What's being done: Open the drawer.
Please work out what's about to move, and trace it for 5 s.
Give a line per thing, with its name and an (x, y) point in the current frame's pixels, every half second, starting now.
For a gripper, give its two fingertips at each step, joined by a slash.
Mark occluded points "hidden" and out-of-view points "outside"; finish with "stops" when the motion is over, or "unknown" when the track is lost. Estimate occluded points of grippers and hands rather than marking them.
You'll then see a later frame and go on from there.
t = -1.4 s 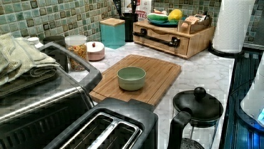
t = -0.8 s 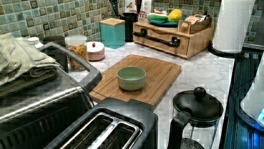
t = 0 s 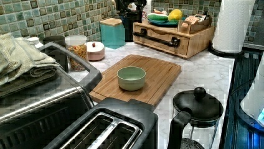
wooden drawer with black handle: (170, 36) (170, 36) (170, 36) (170, 36) (170, 36) (170, 36) (170, 36) (165, 38) (159, 40) (151, 43) (148, 44)
black robot gripper: (123, 24)/(141, 21) (131, 30)/(146, 25) (143, 31)/(157, 25) (145, 37)/(158, 31) (148, 47)/(157, 38) (146, 51)/(155, 42) (141, 50)/(154, 44) (132, 52)/(146, 47) (123, 55)/(138, 50) (113, 59)/(129, 54) (109, 60)/(125, 56)

